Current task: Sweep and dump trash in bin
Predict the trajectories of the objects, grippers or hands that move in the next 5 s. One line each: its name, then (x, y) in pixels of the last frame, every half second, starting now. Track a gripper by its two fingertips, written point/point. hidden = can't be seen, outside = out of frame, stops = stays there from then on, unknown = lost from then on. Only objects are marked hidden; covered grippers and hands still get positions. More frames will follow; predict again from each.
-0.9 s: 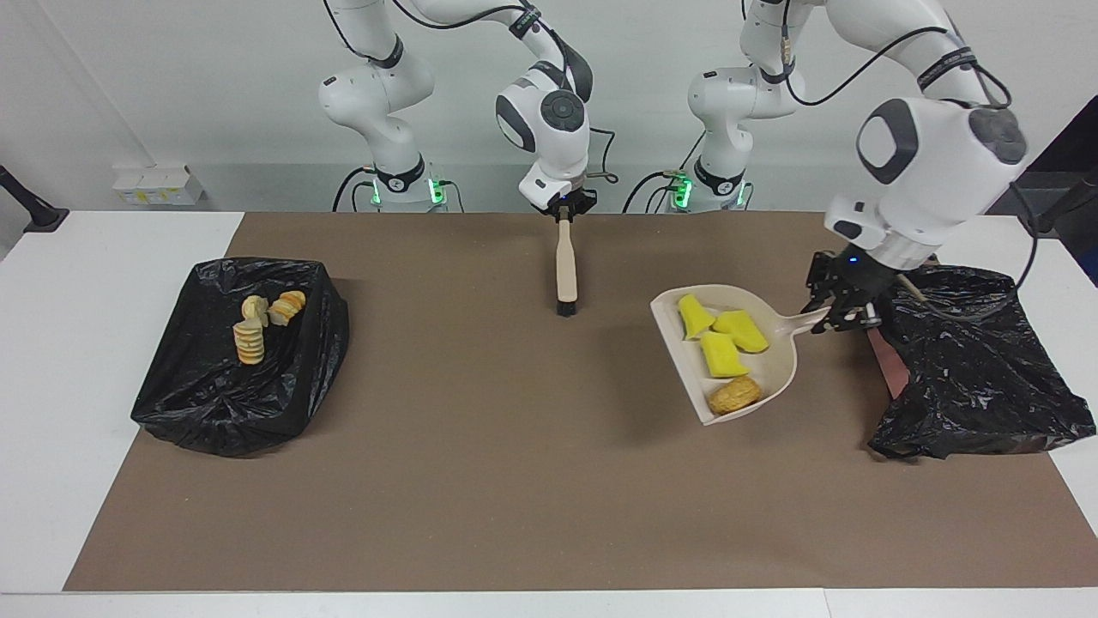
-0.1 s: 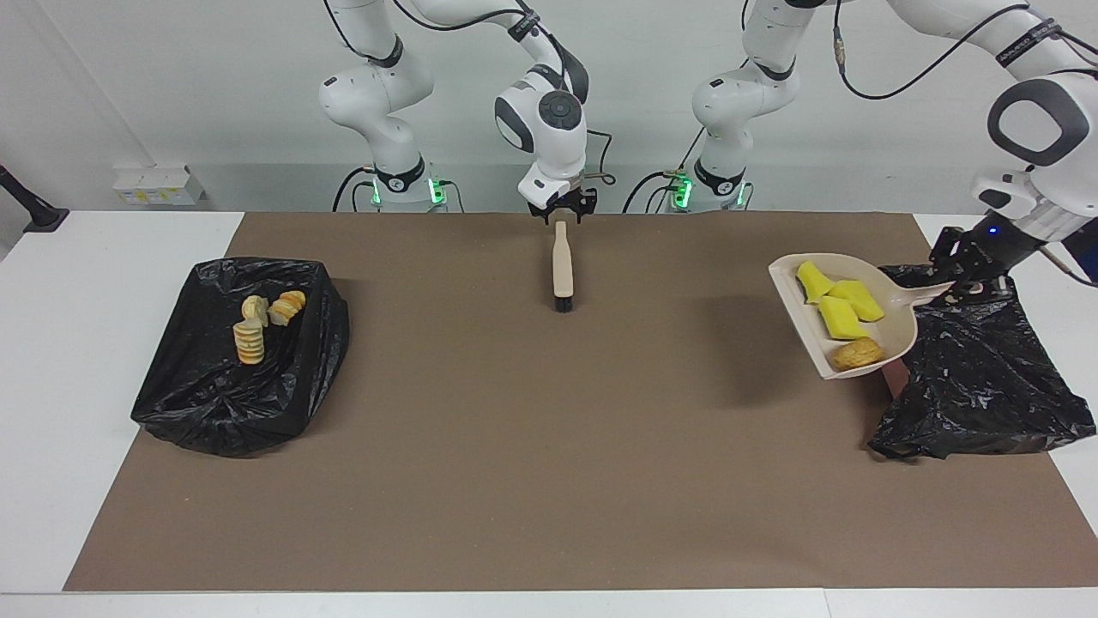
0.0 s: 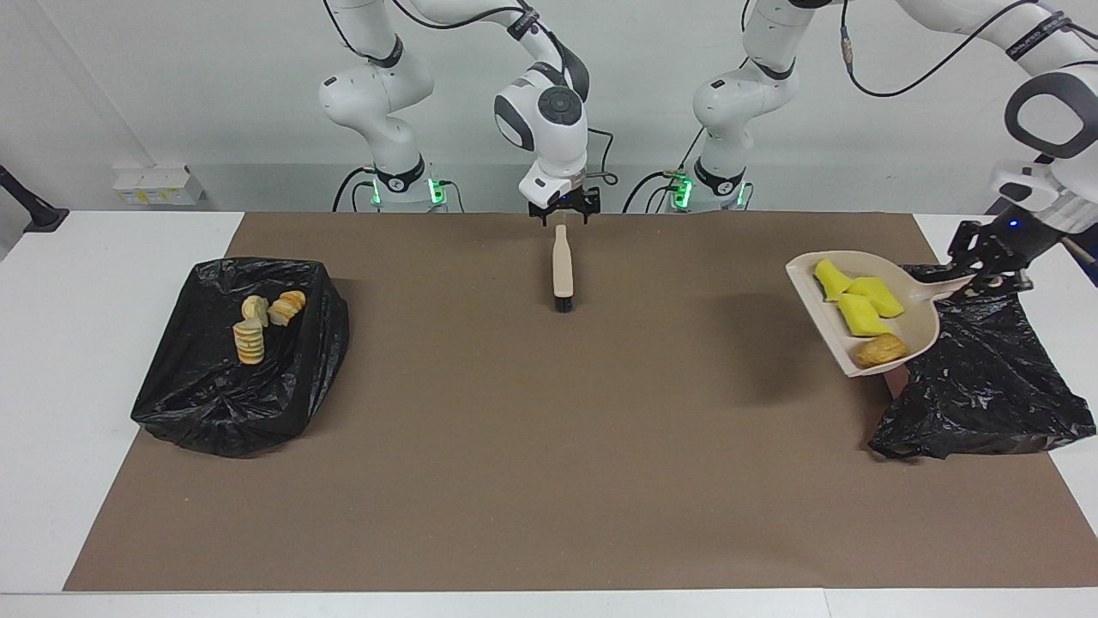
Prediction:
beige dustpan: (865, 311) (954, 295) (1005, 298) (1029, 308) (1053, 300) (1059, 294) (1032, 301) (959, 331) (933, 341) (773, 359) (677, 379)
yellow sponge piece: (830, 278) (914, 268) (957, 272) (971, 287) (956, 299) (959, 300) (959, 300) hidden hidden (959, 300) (959, 300)
yellow sponge piece: (875, 295) (965, 275) (1014, 274) (1030, 288) (1018, 301) (999, 328) hidden (1019, 333) stops
yellow sponge piece: (860, 316) (948, 302) (993, 305) (1007, 323) (988, 344) (997, 348) stops
brown bread roll: (878, 350) (969, 335) (1010, 340) (986, 367) (952, 381) (950, 379) (950, 379) hidden hidden (950, 379) (950, 379)
robot's left gripper: (952, 283)/(962, 296) (1051, 249)/(1064, 262) outside outside outside outside outside (1023, 262)/(1041, 274) (899, 282)/(918, 292) (770, 278)/(789, 283) (674, 296)/(692, 299)
robot's right gripper: (547, 224)/(583, 222) (518, 254)/(563, 255) (456, 281)/(506, 284) (348, 281)/(404, 284) (270, 227)/(332, 234) (237, 205)/(300, 212) (229, 201)/(290, 206) stops

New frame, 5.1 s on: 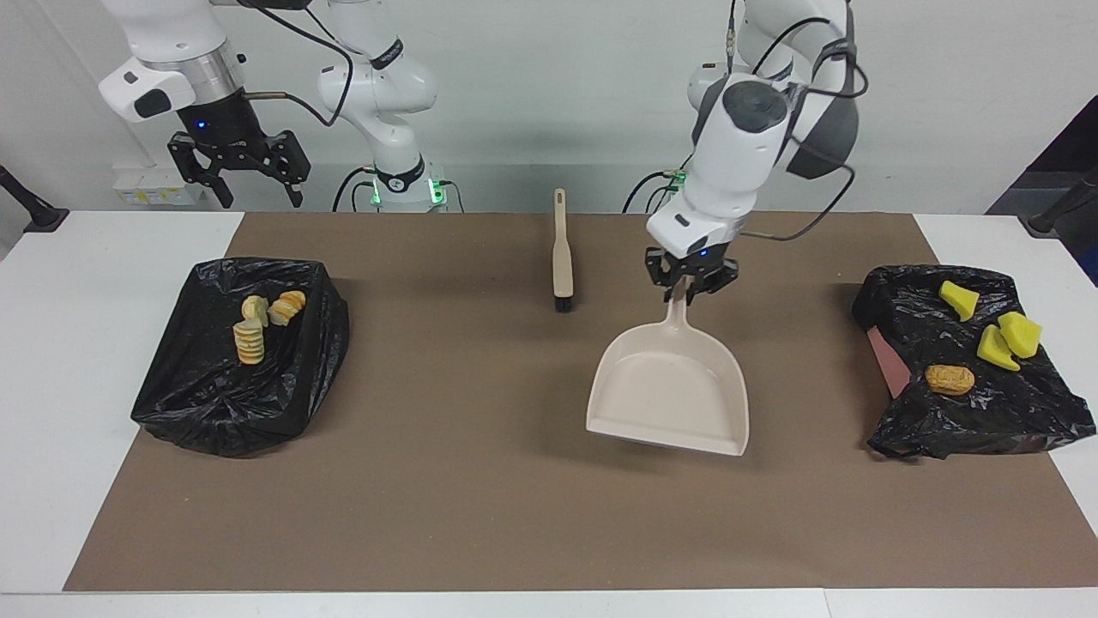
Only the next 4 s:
beige dustpan: (669, 381) (615, 416) (608, 417) stops
robot's left gripper: (666, 301)/(684, 304) (604, 342)/(620, 343) (593, 349)/(611, 349) (619, 357)/(668, 353) (712, 357)/(762, 348) (777, 328)/(831, 327) (831, 283)/(888, 284) (860, 243)/(918, 246) (860, 229)/(919, 232)

